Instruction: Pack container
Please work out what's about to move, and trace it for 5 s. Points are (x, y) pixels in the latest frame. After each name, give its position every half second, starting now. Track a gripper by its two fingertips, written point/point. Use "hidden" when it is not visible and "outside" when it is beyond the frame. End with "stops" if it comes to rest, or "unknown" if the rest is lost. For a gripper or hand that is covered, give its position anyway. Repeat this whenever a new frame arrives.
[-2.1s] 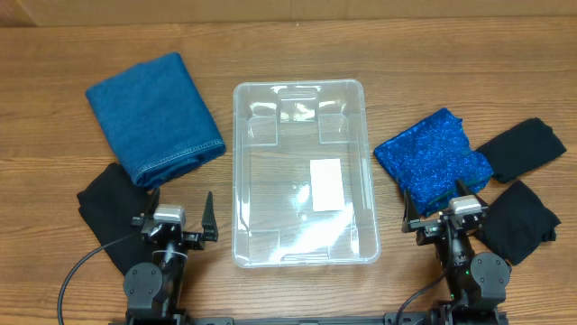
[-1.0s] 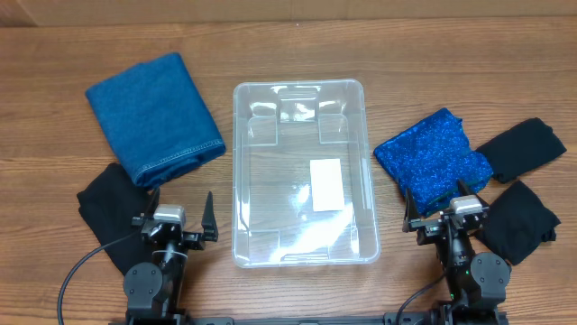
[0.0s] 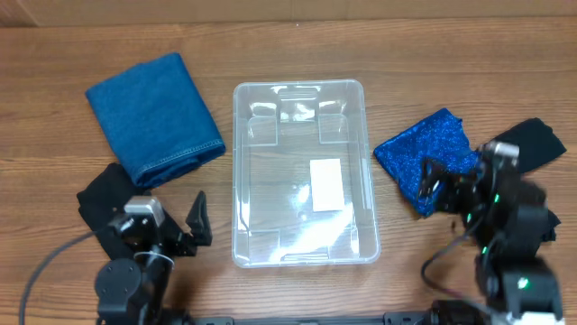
clear plastic bin: (305, 172) (305, 172) (305, 172) (305, 172) (305, 172) (305, 172) (305, 172) (314, 172) (320, 172) stops
sparkly blue cloth: (433, 161) (433, 161) (433, 161) (433, 161) (433, 161) (414, 149) (373, 75) (333, 128) (310, 160) stops
robot's left gripper: (151, 193)/(201, 192) (147, 171)/(199, 166) (148, 169)/(199, 163) (148, 169)/(199, 163) (148, 169)/(199, 164) (148, 170)/(199, 164) (148, 170)/(199, 164) (148, 170)/(199, 164) (148, 173)/(200, 167) stops
robot's right gripper: (424, 160)/(469, 170) (479, 173)/(513, 205) (444, 185)/(470, 214) (437, 175)/(459, 203) (436, 173)/(457, 200) (421, 176)/(422, 177) (388, 99)/(389, 99) (305, 159)/(306, 159) (321, 130)/(365, 117) (554, 127)/(575, 166) (518, 140)/(534, 172)

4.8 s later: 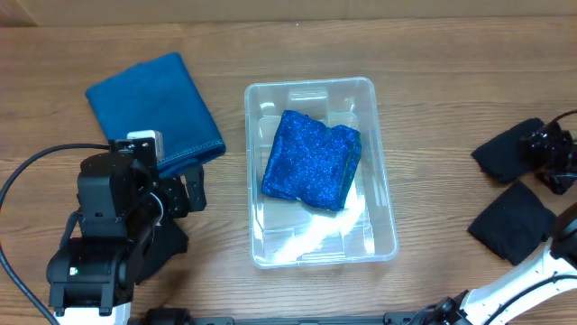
narrow black cloth: (517, 150) (500, 131) (379, 117) (289, 133) (280, 147) stops
square black cloth: (515, 221) (515, 221) (515, 221) (515, 221) (515, 221) (515, 221) (511, 219) (494, 187) (397, 172) (330, 203) (326, 222)
robot's right gripper: (521, 141)/(539, 175) (514, 145)/(515, 147) (380, 91)/(382, 91) (280, 140)/(286, 139) (434, 71)/(485, 93) (523, 210)/(530, 253) (518, 221)/(523, 264) (498, 219)/(498, 228) (393, 132)/(394, 132) (335, 223)/(336, 221) (331, 210)/(356, 177)

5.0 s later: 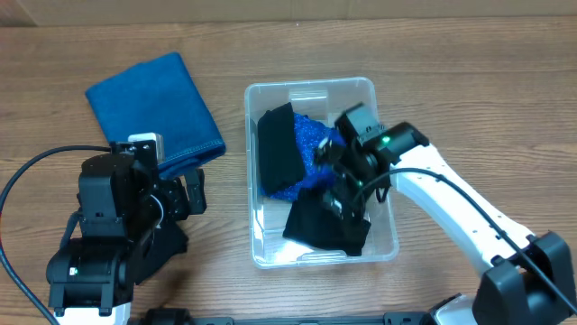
clear plastic bin: (320, 172) (320, 172) (304, 174) (304, 174) (304, 174) (304, 174) (304, 174) (302, 175) (301, 175) (301, 175) (307, 172)
square black cloth: (326, 222) (326, 222) (308, 226) (308, 226) (308, 226) (308, 226) (308, 226) (305, 227) (305, 227) (305, 227) (314, 225)
large black cloth: (129, 222) (129, 222) (129, 222) (137, 221) (146, 219) (184, 213) (268, 200) (288, 217) (294, 218) (295, 218) (304, 212)
robot's left gripper: (149, 179)/(201, 173) (149, 181)/(201, 175) (117, 207)/(167, 187) (86, 269)/(104, 224) (125, 233)/(132, 217) (134, 175)/(135, 174) (292, 181)/(294, 183) (292, 214)/(292, 218) (300, 183)/(312, 224) (312, 201)/(312, 201) (309, 212)/(320, 215)
robot's right gripper: (331, 210)/(356, 177) (418, 180)/(438, 183) (391, 192)/(433, 202) (417, 188)/(458, 206) stops

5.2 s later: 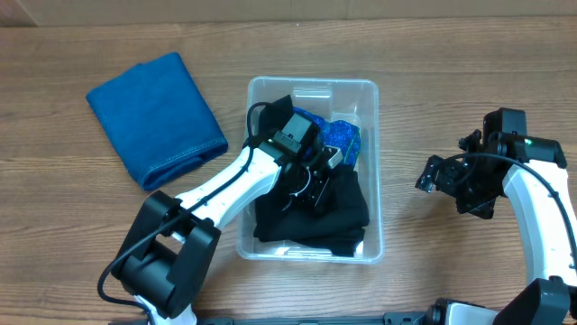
folded blue jeans: (157, 120) (157, 120) (157, 120) (157, 120) (157, 120) (157, 120) (184, 109) (234, 123) (287, 140) (330, 154) (321, 157)
robot's left gripper: (324, 202)/(335, 206) (319, 173)/(336, 182) (295, 170)/(296, 170) (187, 110)/(242, 118) (74, 177)/(105, 147) (107, 158)/(131, 139) (159, 130)/(166, 115) (162, 114)/(164, 111) (240, 100)/(244, 101) (324, 143)/(327, 144) (229, 132)/(275, 144)

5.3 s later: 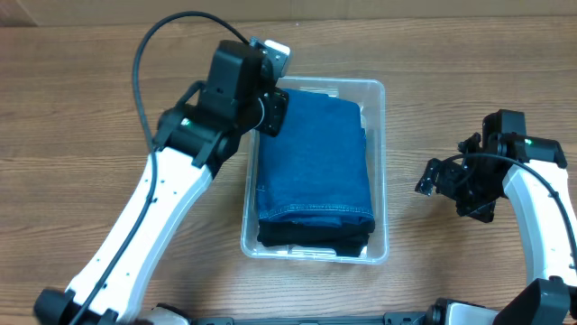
clear plastic bin: (316, 169) (316, 169) (316, 169) (316, 169) (316, 169) (316, 169) (311, 167) (305, 166) stops
folded blue jeans: (315, 159) (315, 164) (314, 164) (314, 163) (313, 163) (313, 163) (307, 162) (300, 162) stops
robot's left gripper: (274, 94)/(276, 94) (282, 149)/(282, 149) (285, 121)/(285, 121) (281, 130)/(282, 131) (294, 218)/(298, 220) (224, 129)/(263, 134) (148, 134)/(198, 122) (149, 93)/(198, 84) (143, 90)/(196, 84) (122, 216)/(182, 216) (126, 242)/(184, 241)
robot's right gripper: (417, 191)/(457, 210) (417, 191)/(457, 210) (417, 191)/(457, 209) (417, 190)/(457, 209) (417, 191)/(457, 210) (428, 196)/(433, 198) (377, 156)/(385, 156) (386, 85)/(430, 87) (434, 80)/(485, 88) (448, 188)/(502, 198) (442, 203)/(495, 214)

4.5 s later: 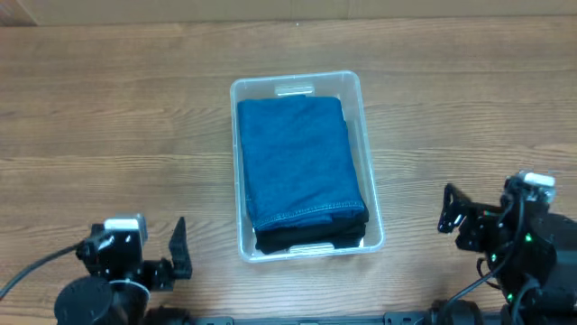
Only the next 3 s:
robot's left gripper: (122, 216)/(182, 216) (126, 242)/(184, 241) (126, 242)/(184, 241) (126, 242)/(184, 241) (126, 242)/(184, 241) (146, 186)/(199, 188) (156, 191)/(205, 192)
robot's right gripper: (448, 188)/(502, 198) (442, 203)/(495, 214) (422, 194)/(471, 194) (416, 181)/(462, 183) stops

